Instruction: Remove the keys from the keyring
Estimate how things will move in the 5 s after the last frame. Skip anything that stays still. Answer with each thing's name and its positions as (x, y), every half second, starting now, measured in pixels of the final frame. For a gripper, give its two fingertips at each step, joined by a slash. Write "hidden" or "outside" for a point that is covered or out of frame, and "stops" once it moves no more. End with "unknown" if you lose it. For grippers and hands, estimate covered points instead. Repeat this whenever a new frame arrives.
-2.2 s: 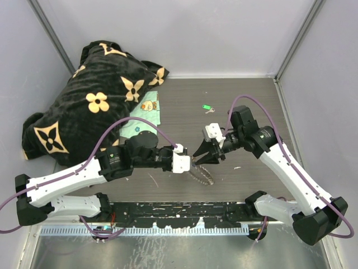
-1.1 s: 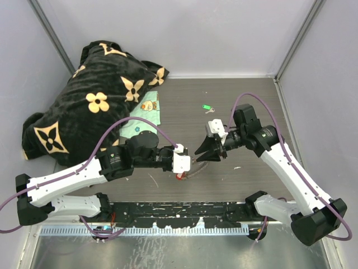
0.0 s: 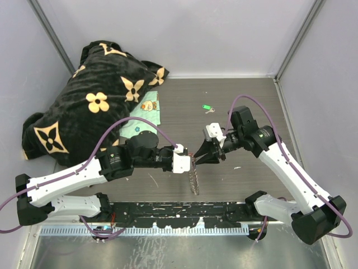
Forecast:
large metal keyring with coloured tagged keys: (194, 175) (196, 173) (199, 170) (200, 169) (198, 169) (192, 169) (189, 169) (194, 168) stops
key with red tag: (190, 156) (189, 155) (188, 154) (187, 156) (188, 158) (189, 159) (199, 160) (205, 168) (202, 166) (200, 158) (199, 152)
robot's right gripper: (195, 163)/(194, 157) (195, 163)/(194, 160) (196, 159)/(196, 159) (199, 155)/(199, 155) (199, 154)/(199, 154) (198, 160)/(198, 159) (200, 162)/(199, 157) (200, 165)/(198, 159) (200, 170)/(199, 164) (200, 166)/(200, 161) (200, 163)/(199, 157)

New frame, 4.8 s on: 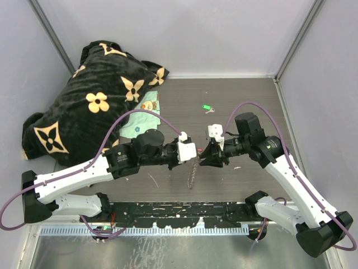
large metal keyring with coloured tagged keys: (194, 170) (194, 169) (195, 169) (196, 169) (200, 170) (202, 168) (209, 161) (213, 155) (207, 156) (180, 162) (153, 164)
key with red tag: (199, 152) (199, 152) (199, 152) (200, 152) hidden (181, 164) (178, 138) (185, 122) (186, 118) hidden hidden
robot's left gripper: (194, 156)/(195, 157) (194, 157)/(195, 157) (195, 157)/(195, 158) (188, 157)/(188, 158) (189, 159)/(189, 160) (185, 164)/(186, 165) (175, 144)/(176, 144) (182, 116)/(185, 115) (161, 111)/(178, 110) (112, 130)/(129, 136) (108, 151)/(122, 155)
robot's right gripper: (200, 163)/(199, 158) (198, 161)/(198, 155) (197, 158)/(197, 158) (201, 157)/(201, 157) (201, 158)/(201, 158) (203, 158)/(203, 158) (214, 149)/(214, 149) (218, 145)/(218, 145) (218, 143)/(218, 143) (186, 152)/(186, 152) (144, 148)/(144, 148)

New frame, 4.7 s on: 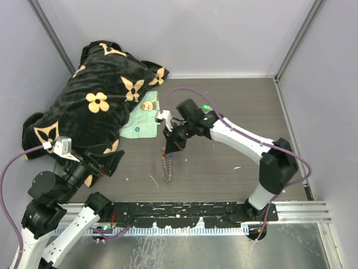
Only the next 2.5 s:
large metal keyring with coloured tagged keys: (167, 165) (140, 162) (129, 163) stops
robot's left gripper: (109, 144)/(124, 149) (109, 152)/(122, 157) (125, 152)/(137, 156) (139, 124)/(151, 127) (127, 122)/(137, 129) (126, 127)/(135, 136)
robot's right gripper: (166, 152)/(166, 152) (133, 148)/(135, 145) (172, 139)/(177, 122) (215, 108)/(233, 91) (228, 85)/(250, 73) (220, 96)/(238, 82)

